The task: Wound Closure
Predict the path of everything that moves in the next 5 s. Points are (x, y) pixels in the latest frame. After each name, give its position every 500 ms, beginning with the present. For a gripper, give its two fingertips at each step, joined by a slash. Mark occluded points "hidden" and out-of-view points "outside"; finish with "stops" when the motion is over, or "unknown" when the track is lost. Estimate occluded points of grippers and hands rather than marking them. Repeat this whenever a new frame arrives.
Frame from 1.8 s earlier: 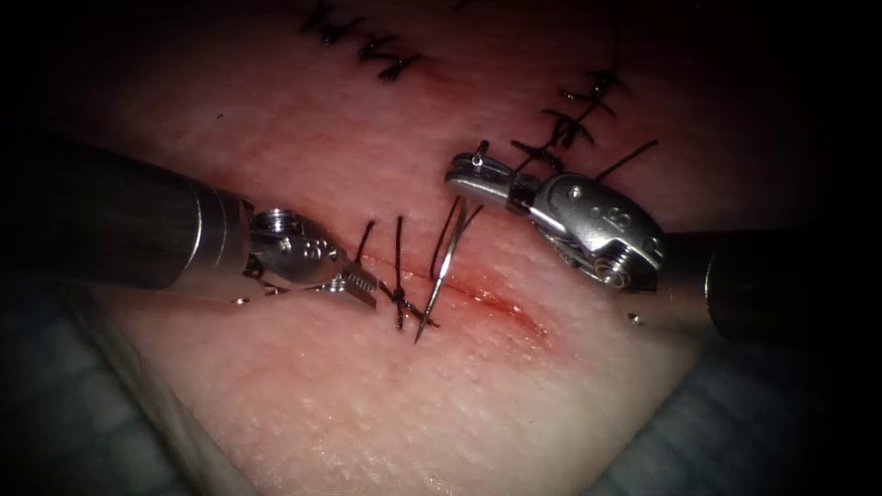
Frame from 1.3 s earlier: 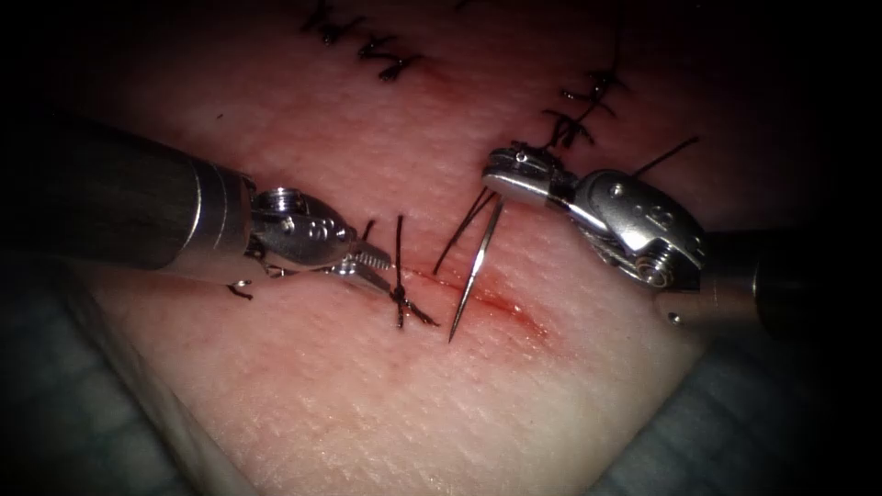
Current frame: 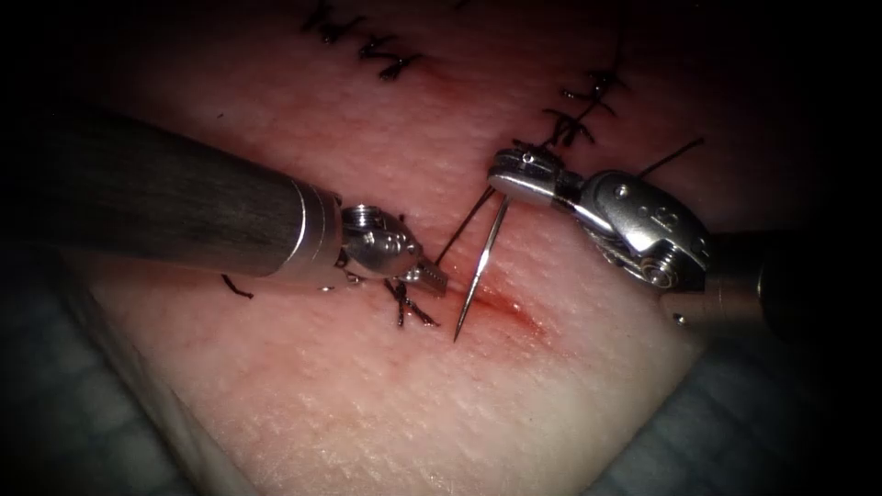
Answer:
curved suture needle: (487, 251) (482, 256) (484, 270) (471, 262) (458, 252) (439, 240) (417, 254) (403, 278) (405, 268) (408, 258) (441, 252)
black suture thread: (535, 158) (504, 154) (491, 152) (476, 154) (464, 156) (460, 159) (451, 169) (442, 187) (449, 192) (456, 197) (471, 192)
left gripper: (446, 280)/(442, 295) (445, 270)/(440, 278) (418, 270)/(412, 280) (411, 269)/(403, 289) (407, 267)/(395, 296) (406, 267)/(395, 296) (404, 264)/(392, 294) (399, 266)/(390, 295) (394, 289)/(389, 312) (390, 311)/(387, 329) (412, 320)/(408, 339)
right gripper: (496, 156)/(489, 176) (491, 165)/(484, 185) (485, 179)/(477, 197) (470, 170)/(463, 189) (455, 160)/(449, 181) (436, 155)/(429, 177) (406, 185)/(400, 207) (387, 222)/(382, 245) (393, 213)/(389, 237) (400, 205)/(397, 229) (434, 197)/(431, 222)

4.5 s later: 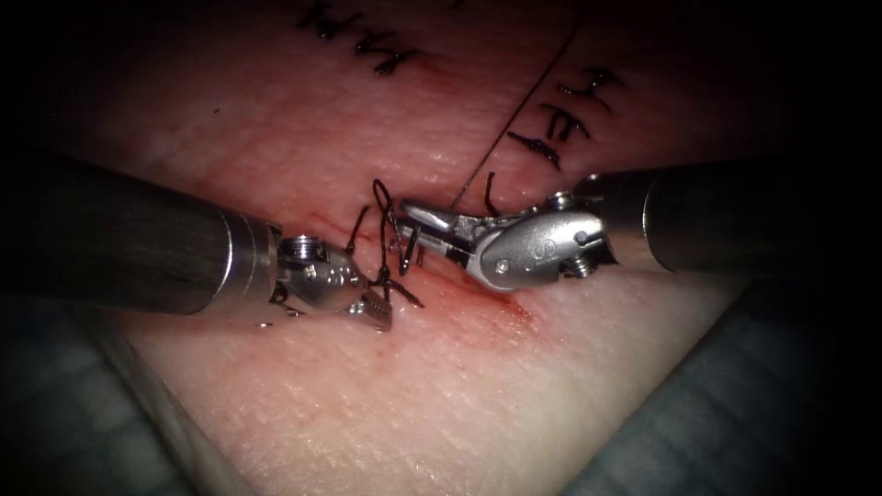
curved suture needle: (408, 258) (441, 252) (449, 255) (452, 248) (455, 238) (431, 242) (431, 240) (432, 240) (435, 242) (444, 245) (440, 261)
black suture thread: (456, 197) (471, 192) (474, 192) (484, 176) (475, 158) (464, 163) (458, 161) (454, 161) (455, 162) (462, 163) (462, 177)
left gripper: (390, 311)/(387, 329) (412, 320)/(408, 339) (412, 333)/(408, 350) (409, 335)/(405, 351) (401, 340)/(397, 355) (393, 343)/(389, 358) stops
right gripper: (400, 205)/(397, 229) (434, 197)/(431, 222) (444, 192)/(441, 216) (452, 172)/(445, 194) (460, 147)/(452, 167) (420, 154)/(415, 175) (421, 149)/(414, 165) (417, 161)/(410, 175) (418, 170)/(412, 182) (429, 186)/(425, 191) (428, 216)/(424, 215)

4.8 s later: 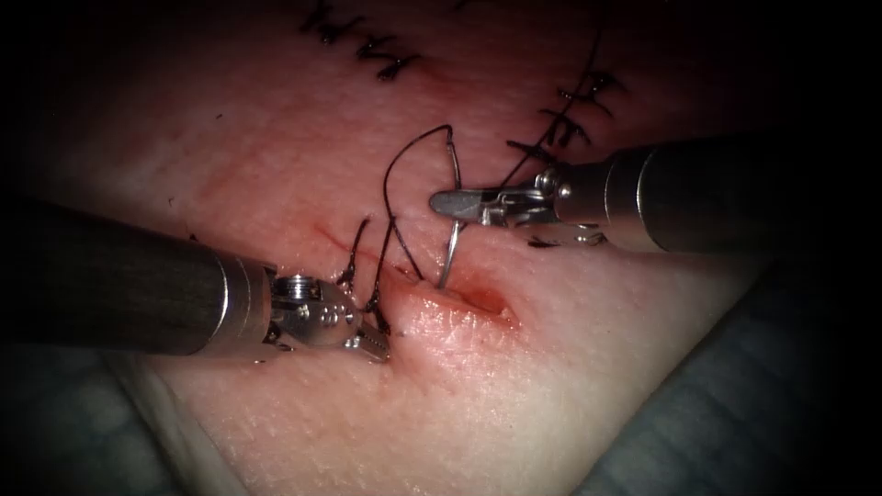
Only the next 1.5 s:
curved suture needle: (445, 254) (433, 273) (423, 291) (418, 302)
black suture thread: (467, 171) (455, 186) (452, 193) (451, 197)
right gripper: (433, 200)/(429, 204) (420, 241)/(418, 233) (414, 267)/(412, 260) (411, 282)/(408, 276)

